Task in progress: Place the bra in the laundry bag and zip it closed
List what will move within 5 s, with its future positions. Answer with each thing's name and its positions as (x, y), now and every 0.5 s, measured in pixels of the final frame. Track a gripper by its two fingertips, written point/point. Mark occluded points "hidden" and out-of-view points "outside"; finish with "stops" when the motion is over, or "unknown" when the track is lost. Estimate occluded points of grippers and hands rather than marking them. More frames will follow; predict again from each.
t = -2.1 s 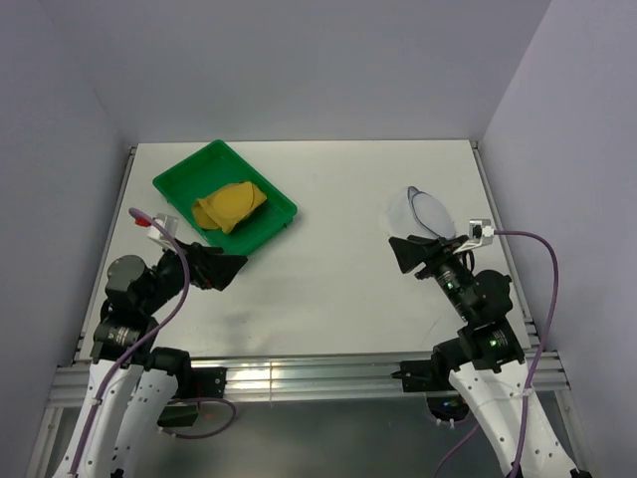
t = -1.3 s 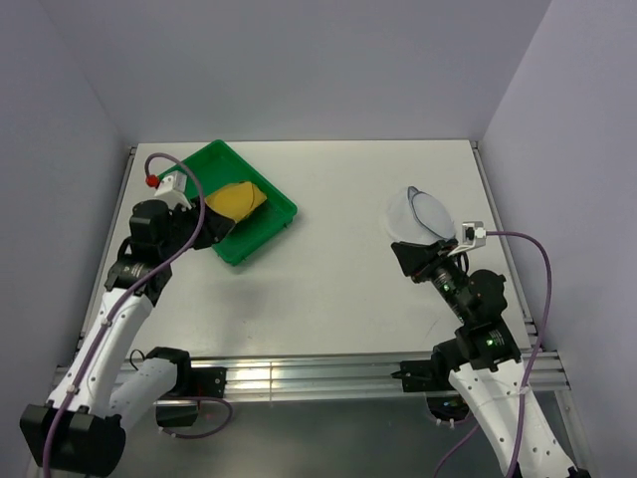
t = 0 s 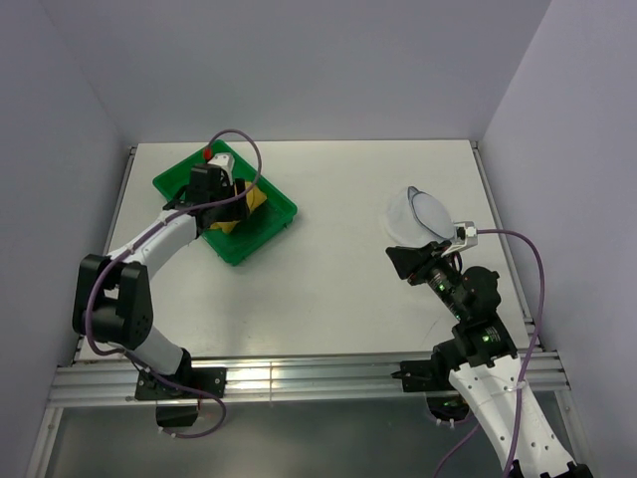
white mesh laundry bag: (419, 217) (419, 217) (419, 217) (419, 217) (419, 217) (400, 225) (351, 243) (315, 262) (316, 263) (317, 256) (323, 265)
robot's left gripper: (226, 212)/(248, 211) (228, 212)/(250, 212) (233, 209)/(254, 209) (240, 208)/(262, 209) (246, 185)/(269, 185) (261, 185)/(283, 185) (272, 205)/(293, 205) (277, 260)/(300, 261) (301, 256)/(301, 256) (297, 240)/(297, 240) (298, 262)/(298, 262)
robot's right gripper: (388, 248)/(395, 247) (387, 248)/(395, 248) (386, 249)/(394, 248) (392, 237)/(407, 242) (413, 211)/(430, 216) (421, 215)/(421, 215) (351, 242)/(351, 242) (353, 263)/(353, 263) (355, 265)/(355, 265) (370, 248)/(370, 248) (378, 241)/(378, 241)

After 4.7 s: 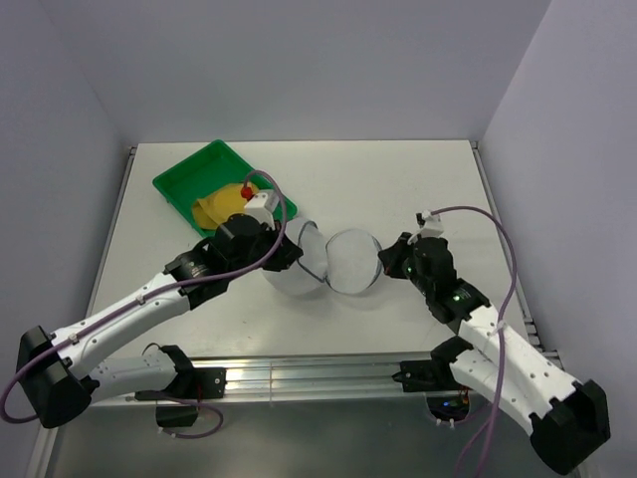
white mesh laundry bag: (321, 259) (324, 272) (319, 284) (320, 270) (324, 268) (315, 288) (312, 298) stops
robot's left gripper: (301, 251)/(301, 251) (285, 284)/(285, 284) (293, 279)/(293, 279) (295, 263)/(295, 263) (288, 265)/(288, 265) (283, 290)/(283, 290) (266, 288)/(286, 287) (236, 214)/(259, 205) (207, 221)/(223, 203) (219, 226)/(231, 213) (228, 210)/(228, 210)
robot's right gripper: (381, 253)/(381, 253) (365, 252)/(365, 252) (369, 270)/(369, 270) (363, 261)/(363, 261) (370, 259)/(370, 259) (362, 277)/(362, 277) (364, 257)/(388, 258) (347, 262)/(364, 259) (347, 268)/(362, 265) (346, 269)/(361, 266) (340, 274)/(355, 270)

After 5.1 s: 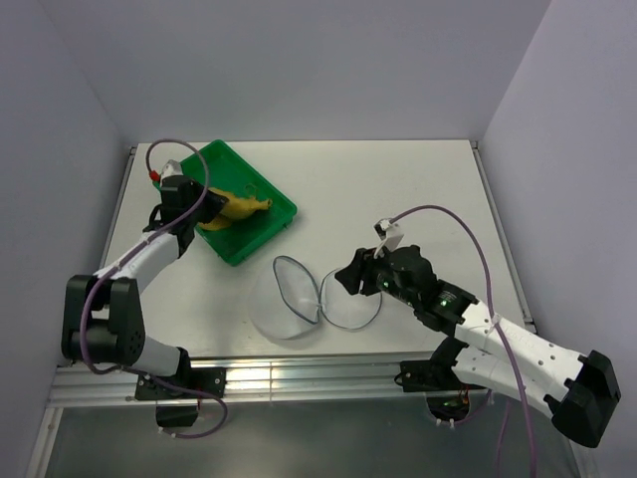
yellow bra: (230, 208) (237, 206) (242, 202) (269, 225) (284, 226) (297, 243) (297, 287) (297, 286) (300, 285) (303, 285) (309, 286)
robot's left gripper: (226, 199)/(226, 199) (223, 177)/(223, 177) (229, 166)/(229, 166) (264, 195)/(264, 195) (274, 206)/(274, 206) (246, 210)/(263, 224) (288, 243)/(295, 269) (296, 256)/(299, 275) (300, 265)/(300, 265) (308, 274)/(308, 274) (309, 266)/(309, 274)
robot's right gripper: (336, 274)/(351, 270) (313, 255)/(333, 242) (282, 230)/(299, 201) (273, 237)/(288, 203) (285, 233)/(285, 232) (301, 255)/(301, 254) (302, 292)/(302, 292) (307, 288)/(307, 288) (313, 293)/(317, 271) (317, 302)/(321, 269) (318, 284)/(318, 283)

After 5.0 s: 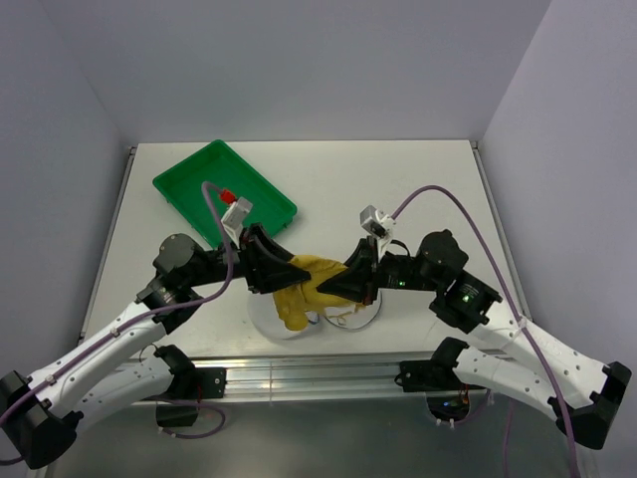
yellow bra: (310, 286) (324, 267) (330, 251) (345, 246) (322, 257) (308, 276) (303, 283) (298, 290) stops
robot's left gripper: (309, 266)/(309, 274) (278, 256)/(290, 275) (281, 272)/(303, 283) (267, 281)/(283, 281) (277, 278)/(277, 278) (277, 282)/(277, 282) (285, 277)/(285, 277) (284, 295)/(284, 295) (280, 291)/(280, 291) stops
robot's right gripper: (318, 283)/(318, 283) (321, 262)/(321, 262) (327, 249)/(327, 249) (343, 241)/(343, 241) (320, 249)/(320, 249) (302, 270)/(302, 270) (288, 290)/(288, 290) (278, 281)/(279, 281) (282, 281)/(305, 278) (343, 266)/(367, 268) (362, 280)/(380, 283)

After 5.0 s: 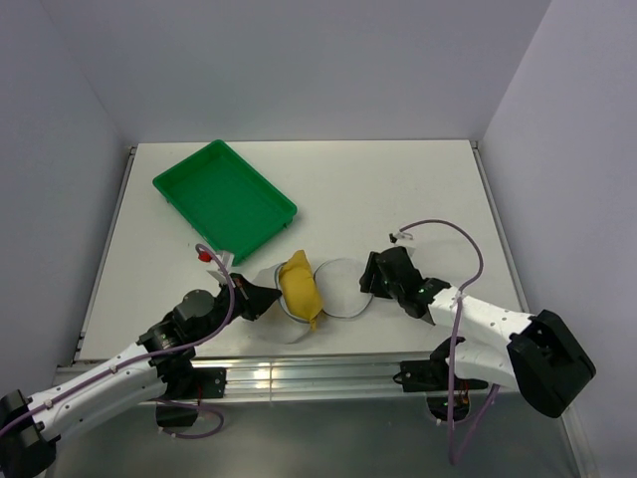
yellow bra: (300, 287) (301, 285) (306, 265) (308, 265) (312, 272) (324, 279) (324, 293) hidden hidden hidden hidden
white mesh laundry bag: (308, 297) (309, 295) (331, 258) (333, 258) (335, 266) (344, 271) (329, 284) (322, 289) (322, 289) (318, 285) (323, 285)
robot's left gripper: (279, 291)/(279, 291) (279, 290)/(279, 290) (286, 278)/(286, 278) (284, 271)/(284, 271) (289, 271)/(289, 271) (311, 283)/(311, 283) (308, 283)/(308, 283) (298, 285)/(298, 285) (293, 280)/(293, 280) (292, 274)/(292, 274) (277, 268)/(294, 270)
robot's right gripper: (362, 280)/(381, 283) (367, 282)/(367, 282) (380, 236)/(380, 236) (386, 249)/(386, 249) (392, 242)/(392, 242) (405, 248)/(405, 248) (340, 263)/(345, 262) (336, 252)/(358, 248) (344, 277)/(369, 276) (335, 274)/(348, 273) (352, 265)/(352, 265)

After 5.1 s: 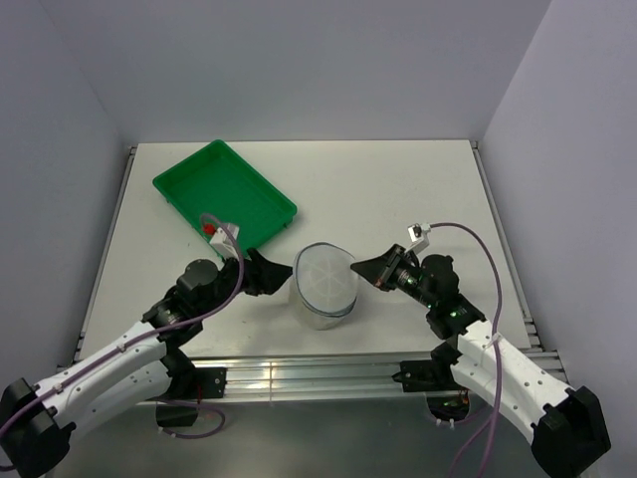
white mesh laundry bag: (324, 285) (333, 278) (336, 271) (336, 273) (335, 275) (335, 276) (333, 276) (334, 274) (337, 271) (336, 269) (331, 267)
robot's left gripper: (274, 267)/(292, 268) (290, 300)/(306, 303) (340, 308)/(360, 311) (343, 304)/(360, 307) (341, 296)/(347, 296) (340, 301)/(352, 304) (339, 302)/(351, 307) (339, 300)/(339, 300) (326, 289)/(326, 289) stops
robot's right gripper: (354, 265)/(354, 265) (366, 258)/(366, 258) (363, 258)/(363, 258) (363, 261)/(363, 261) (361, 265)/(361, 265) (361, 266)/(361, 266) (360, 266)/(360, 266) (360, 267)/(360, 267) (358, 270)/(362, 274) (354, 276)/(368, 286) (350, 279)/(363, 287)

